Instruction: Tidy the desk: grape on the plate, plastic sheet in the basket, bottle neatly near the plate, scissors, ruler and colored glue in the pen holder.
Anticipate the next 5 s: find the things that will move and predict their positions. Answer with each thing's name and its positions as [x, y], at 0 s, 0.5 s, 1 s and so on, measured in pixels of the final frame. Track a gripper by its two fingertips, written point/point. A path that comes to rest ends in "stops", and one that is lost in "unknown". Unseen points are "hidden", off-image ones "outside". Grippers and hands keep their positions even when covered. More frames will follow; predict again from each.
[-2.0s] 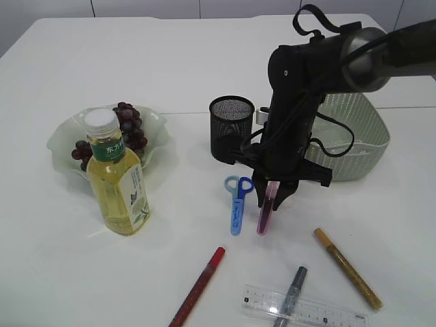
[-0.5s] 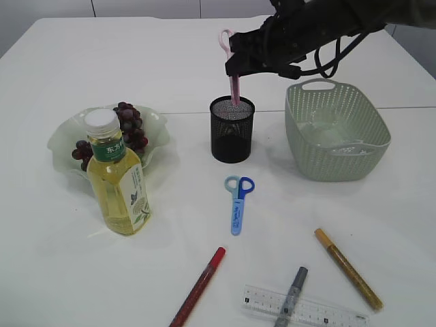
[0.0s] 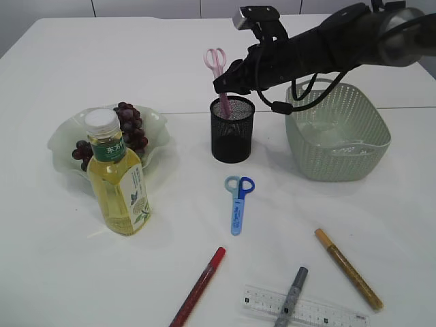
pink scissors: [219, 81] [227, 101] [238, 126] [238, 126] [238, 126] hidden hidden hidden hidden hidden hidden
blue scissors: [238, 203] [238, 203] [238, 203] [238, 203] [238, 203] [238, 203] [238, 203] [238, 203] [238, 203] [238, 205] [232, 143]
robot's right gripper: [224, 85]/[230, 83] [224, 86]/[230, 83] [220, 84]/[234, 78] [249, 45]/[269, 46] [236, 118]/[261, 119] [239, 180]/[262, 180] [230, 190]/[253, 192] [228, 192]/[250, 195] [230, 199]/[249, 201] [233, 201]/[243, 201] [219, 174]/[228, 175]

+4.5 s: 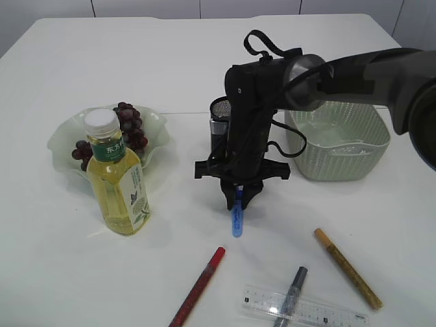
blue scissors: [238, 205] [232, 141] [226, 76] [233, 52] [227, 66] [228, 86] [230, 109] [233, 131] stops
robot's right gripper: [233, 201]/[242, 201] [220, 171]/[229, 172] [231, 74]/[237, 79] [235, 48]/[240, 50] [229, 68]/[233, 67] [228, 77]/[233, 74] [226, 75]/[234, 71] [257, 43]/[266, 40] [310, 65]/[323, 61] [285, 213]/[295, 196] [269, 291]/[274, 259]

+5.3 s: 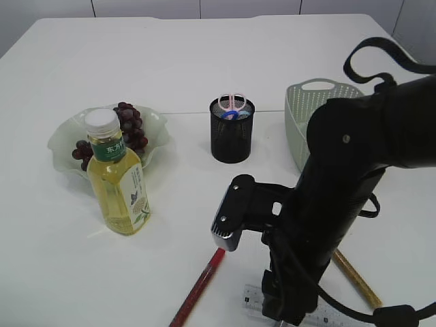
clear plastic ruler: [305, 310] [305, 310] [305, 310] [303, 312] [295, 272] [265, 199] [252, 123] [232, 70] [222, 63] [225, 85] [229, 110]
silver glitter glue pen: [288, 304] hidden hidden hidden [277, 305] [286, 303] stops
robot's right gripper: [271, 309]/[277, 271] [263, 315]/[270, 278] [262, 320]/[268, 285] [261, 309]/[265, 289] [253, 263]/[258, 242] [239, 163]/[248, 153] [244, 81]/[254, 76] [225, 38]/[235, 32] [217, 30]/[227, 24] [217, 57]/[226, 52] [213, 64]/[229, 56]

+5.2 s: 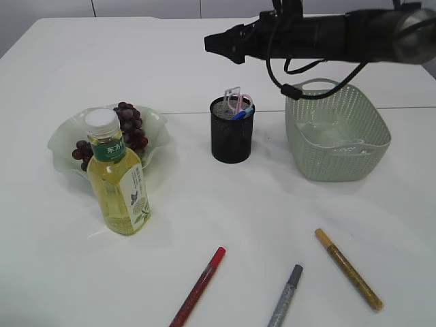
gold glitter glue pen: [348, 269] [348, 269] [348, 269] [348, 269] [348, 269] [348, 269] [348, 269] [348, 269] [348, 269] [344, 270] [297, 207]
robot's right gripper: [215, 42]/[234, 36] [262, 44]/[285, 44] [308, 179]/[337, 170] [319, 233]/[344, 226] [321, 253]/[344, 245] [320, 254]/[341, 246] [321, 251]/[338, 245] [322, 250]/[339, 243] [322, 252]/[337, 246] [327, 250]/[333, 248] [261, 192]/[266, 191]

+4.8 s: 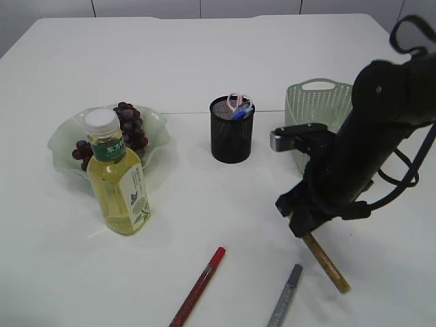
gold glitter glue pen: [318, 252] [264, 140] [238, 67] [233, 76] [233, 108] [234, 128] stops
robot's right gripper: [296, 228]/[302, 226] [255, 115]/[258, 116] [239, 43]/[242, 44] [233, 48]/[236, 47] [230, 70]/[235, 67] [231, 66]/[240, 62] [290, 43]/[307, 44] [335, 150]/[358, 151] [293, 244]/[315, 248] [282, 273]/[302, 283] [278, 278]/[302, 292]

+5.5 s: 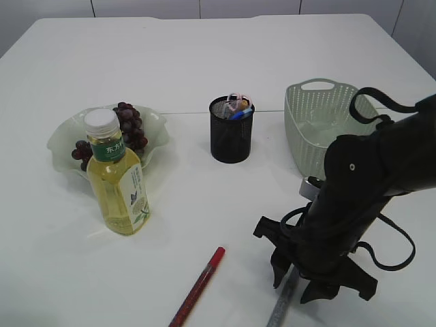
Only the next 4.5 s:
silver glitter glue pen: [283, 301] [283, 302] [263, 275] [241, 202] [252, 117] [236, 56] [227, 63] [226, 94] [225, 119] [225, 127]
robot's right gripper: [278, 281]/[301, 296] [285, 288]/[294, 293] [266, 245]/[273, 248] [242, 164]/[247, 168] [255, 92]/[259, 93] [240, 11]/[244, 10] [230, 48]/[234, 47] [229, 63]/[233, 61] [222, 70]/[232, 65] [239, 19]/[253, 17]

